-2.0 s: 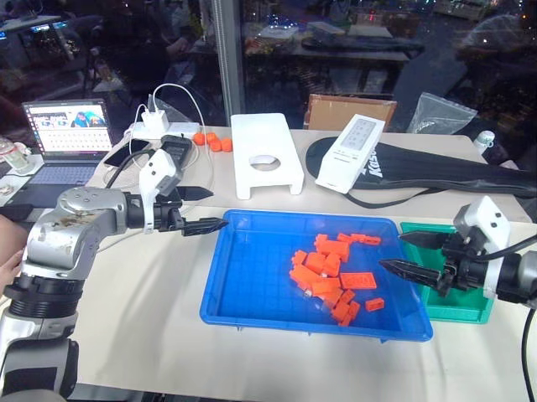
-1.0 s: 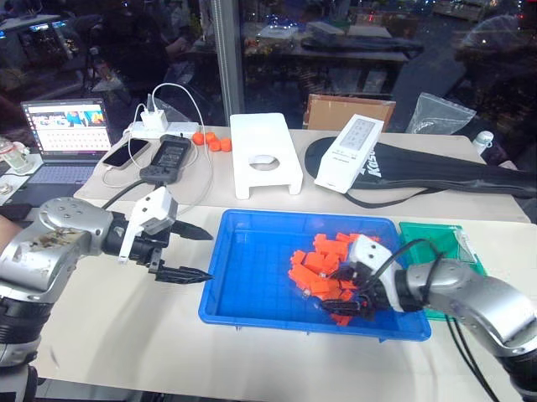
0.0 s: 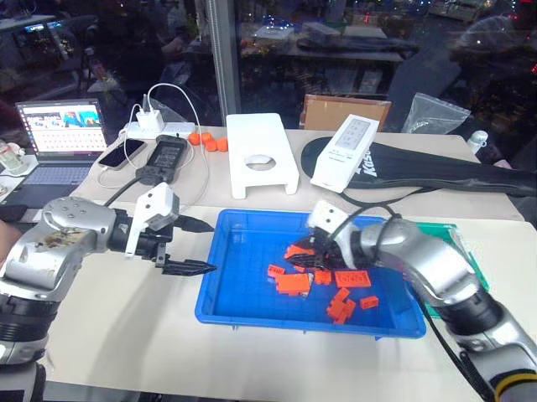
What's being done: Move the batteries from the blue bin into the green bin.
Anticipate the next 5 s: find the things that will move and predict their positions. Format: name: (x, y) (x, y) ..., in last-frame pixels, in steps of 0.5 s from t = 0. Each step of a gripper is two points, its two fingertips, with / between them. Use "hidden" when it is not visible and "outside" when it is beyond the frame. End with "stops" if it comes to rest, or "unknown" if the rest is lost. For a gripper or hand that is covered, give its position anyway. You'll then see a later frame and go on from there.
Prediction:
orange sloped brick: (297, 254) (246, 246) (242, 246) (242, 246) (242, 246) (242, 246) (242, 246) (239, 246) (236, 242) stops
long orange brick: (293, 284) (291, 283) (289, 282) (288, 284) (288, 285) (289, 286) (289, 286) (272, 250) (269, 242) stops
small orange brick: (276, 271) (274, 271) (272, 270) (272, 269) (272, 269) (274, 269) (274, 269) (264, 265) stops
left gripper: (215, 230)/(217, 268) (211, 234)/(215, 272) (222, 222)/(225, 260) (221, 226)/(223, 264) (219, 230)/(220, 268) (220, 231)/(221, 271) (219, 232)/(221, 271) (219, 232)/(220, 271) (218, 235)/(219, 274) stops
right gripper: (293, 245)/(285, 260) (264, 221)/(251, 250) (321, 260)/(319, 295) (304, 262)/(301, 283) (287, 263)/(284, 270) (285, 264)/(283, 289) (289, 269)/(282, 299) (275, 241)/(266, 259) (285, 232)/(276, 265) (301, 267)/(294, 300) (302, 267)/(295, 292)

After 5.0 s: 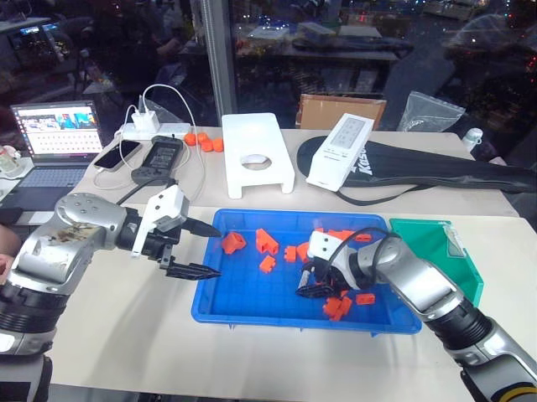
grey battery: (305, 279) (392, 229) (433, 274) (435, 277) hidden hidden hidden (438, 280) (438, 280) hidden hidden
grey battery: hidden (338, 249) (330, 246) (332, 246) (334, 247) (334, 247) hidden (334, 247) (334, 247) (337, 249) (344, 258)
blue bin: (305, 271) (312, 274) (304, 271) (305, 271) (309, 272) (309, 272) (309, 272) (309, 272) (309, 272) (312, 275) (317, 285)
green bin: (435, 266) (446, 272) (434, 265) (437, 267) (441, 269) (441, 269) (443, 270) (441, 269) (441, 269) (445, 271) (447, 271)
orange sloped brick: (233, 243) (240, 242) (232, 243) (234, 243) (237, 243) (237, 243) (237, 243) (237, 243) (237, 243) (240, 243) (243, 250)
small orange brick: (267, 264) (274, 264) (266, 264) (268, 264) (271, 264) (271, 264) (271, 264) (271, 264) (271, 264) (274, 265) (275, 271)
small orange brick: (290, 254) (297, 255) (289, 254) (291, 254) (294, 254) (294, 254) (294, 254) (294, 254) (294, 254) (296, 255) (299, 262)
square orange brick: (306, 252) (314, 253) (305, 252) (308, 252) (310, 252) (310, 252) hidden (310, 252) (310, 252) (314, 253) (316, 260)
small orange brick: hidden (331, 282) (323, 281) (325, 281) (327, 281) (329, 284) (289, 273) (284, 271) (284, 271) (287, 272) (289, 281)
long orange brick: (331, 240) (340, 242) (331, 240) (333, 240) (336, 240) (336, 240) hidden (336, 240) (336, 240) (339, 242) (341, 253)
wide orange brick: hidden (357, 281) (348, 276) (351, 277) (352, 279) hidden (357, 280) (356, 279) (368, 286) (383, 320) (388, 327)
small orange brick: (365, 299) (373, 303) (364, 298) (366, 299) (368, 300) (368, 300) (368, 300) (368, 300) (368, 300) (396, 325) (402, 338)
square orange brick: hidden (351, 265) (342, 262) (345, 263) (346, 264) hidden hidden (347, 264) (348, 265) (365, 299) (367, 316)
left gripper: (222, 235)/(222, 275) (241, 226)/(239, 265) (254, 226)/(250, 265) (251, 226)/(249, 264) stops
right gripper: (302, 267)/(295, 292) (391, 219)/(377, 240) (453, 240)/(429, 265) (367, 223)/(350, 255) (332, 254)/(320, 286) (327, 276)/(323, 290) (288, 262)/(281, 278) (346, 248)/(335, 270) (351, 255)/(341, 271) (366, 291)/(359, 307) (367, 271)/(355, 303)

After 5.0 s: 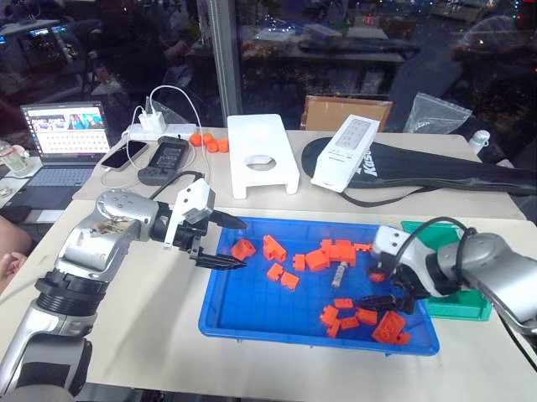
grey battery: (339, 276) (339, 276) (337, 276) (366, 251) (451, 249) (449, 272) (451, 281) hidden (451, 281) stops
grey battery: (344, 258) (341, 256) hidden (341, 256) (336, 255) (337, 255) (339, 255) hidden (356, 259) (356, 259) hidden
left gripper: (248, 227)/(248, 265) (246, 226)/(247, 264) (244, 223)/(246, 260) (245, 224)/(246, 260) (249, 223)/(250, 260) (250, 209)/(253, 247) (245, 197)/(250, 234) (243, 201)/(248, 239) stops
right gripper: (367, 271)/(355, 303) (346, 266)/(333, 293) (333, 268)/(324, 284) (362, 247)/(357, 254) (448, 240)/(441, 247) (398, 247)/(390, 262) (343, 238)/(335, 265) (337, 248)/(331, 264) (345, 243)/(340, 258) (350, 240)/(345, 260) (342, 246)/(337, 267)

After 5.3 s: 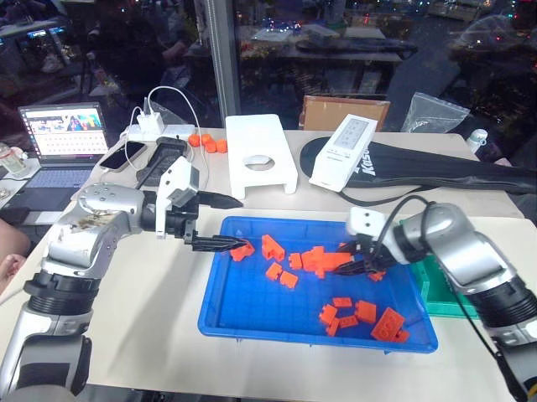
grey battery: hidden (355, 262) (351, 260) (351, 260) (350, 259) (353, 252) (369, 284) (373, 306) stops
small orange brick: (275, 271) (277, 271) (265, 282) stops
small orange brick: (289, 280) (291, 280) (284, 290) stops
long orange brick: (333, 261) (294, 256) (274, 271) stops
left gripper: (243, 205)/(248, 244) (245, 206)/(248, 244) (247, 207)/(250, 246) (248, 207)/(251, 246) (247, 207)/(250, 246) (247, 208)/(249, 246) (250, 209)/(252, 247) stops
right gripper: (337, 250)/(333, 271) (313, 239)/(308, 271) (365, 232)/(354, 263) (357, 245)/(345, 276) (354, 247)/(343, 271) (354, 242)/(345, 262) (375, 229)/(369, 240) (381, 252)/(376, 266) (374, 279)/(364, 305) (373, 273)/(358, 301) (372, 271)/(355, 297)

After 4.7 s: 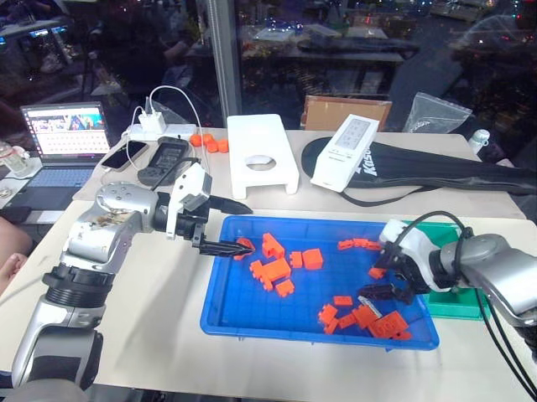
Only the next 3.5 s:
grey battery: (370, 306) (373, 308) (373, 308) (373, 308) (373, 301) (445, 235) (432, 263) (427, 274)
left gripper: (253, 213)/(253, 250) (252, 212)/(252, 250) (251, 212)/(252, 250) (251, 212)/(252, 250) (252, 212)/(252, 250) (268, 198)/(268, 239) (275, 195)/(274, 235) (273, 189)/(274, 229)
right gripper: (374, 265)/(357, 292) (370, 276)/(356, 299) (368, 287)/(359, 301) (366, 292)/(360, 301) (365, 290)/(359, 296) (435, 221)/(429, 226) (455, 231)/(431, 242) (473, 215)/(438, 229)

